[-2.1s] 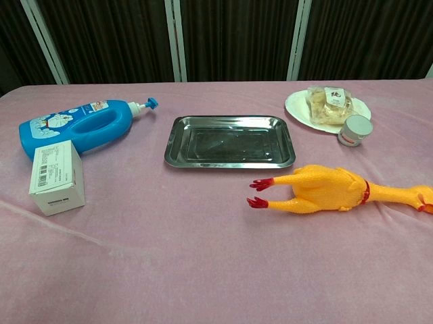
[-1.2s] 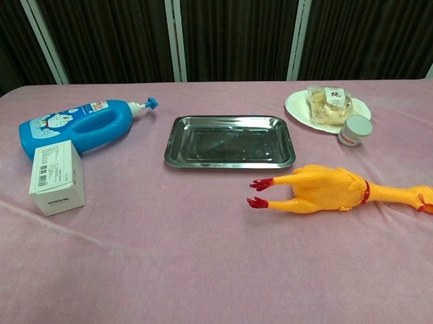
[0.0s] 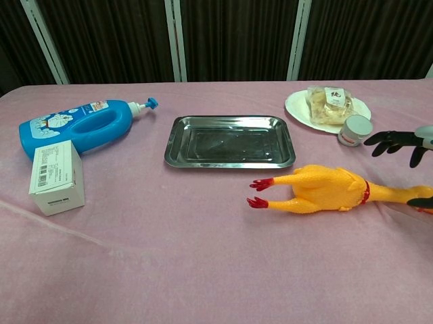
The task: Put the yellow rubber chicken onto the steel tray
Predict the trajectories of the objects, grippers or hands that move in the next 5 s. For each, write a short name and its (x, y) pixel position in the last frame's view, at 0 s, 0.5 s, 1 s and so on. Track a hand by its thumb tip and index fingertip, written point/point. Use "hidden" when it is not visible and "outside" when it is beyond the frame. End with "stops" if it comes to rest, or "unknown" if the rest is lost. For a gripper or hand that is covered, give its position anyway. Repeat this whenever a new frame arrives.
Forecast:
yellow rubber chicken: (344, 191) (344, 192) (346, 196) (345, 194) (340, 181) (306, 151) (282, 133) (264, 133) (260, 130) (266, 128) (272, 126)
left robot hand: outside outside outside outside outside (52, 118)/(92, 42) (144, 143)/(179, 55) (209, 151)/(232, 77) (237, 143)/(247, 94) (233, 137)/(243, 72) (224, 144)/(242, 48)
right robot hand: (408, 202)/(365, 143) (390, 208)/(362, 175) (384, 210)/(376, 189) (382, 206)/(381, 189) (386, 192)/(387, 173) (356, 159)/(353, 136) (330, 141)/(328, 118) (312, 141)/(310, 118) (307, 142)/(306, 118) (310, 139)/(310, 116) (316, 134)/(317, 112)

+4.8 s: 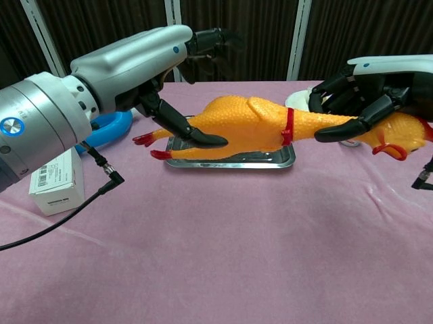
yellow rubber chicken: (272, 129) (273, 121) (273, 115) (276, 115) (276, 114) (285, 109) (276, 100) (250, 102) (242, 116) (242, 117) (245, 130)
left robot hand: (226, 142)/(242, 43) (221, 145)/(241, 55) (237, 124)/(246, 82) (242, 119)/(246, 82) (229, 119)/(237, 73) (177, 114)/(189, 31) (117, 110)/(133, 6) (65, 117)/(83, 12) (56, 130)/(73, 24) (57, 130)/(74, 25) (56, 125)/(72, 17)
right robot hand: (316, 136)/(317, 113) (317, 132)/(317, 109) (318, 129)/(317, 105) (321, 128)/(319, 104) (322, 128)/(321, 104) (326, 122)/(327, 99) (311, 111)/(314, 92) (277, 109)/(283, 94) (263, 120)/(270, 107) (263, 121)/(269, 107) (263, 122)/(263, 94)

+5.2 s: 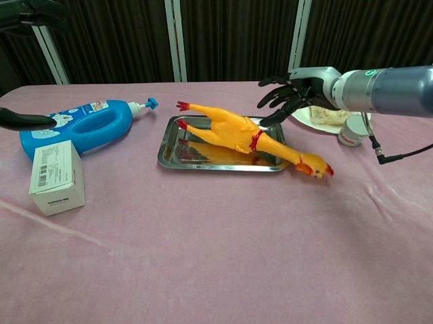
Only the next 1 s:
right robot hand: (262, 124)/(259, 84) (311, 80)/(304, 38) outside

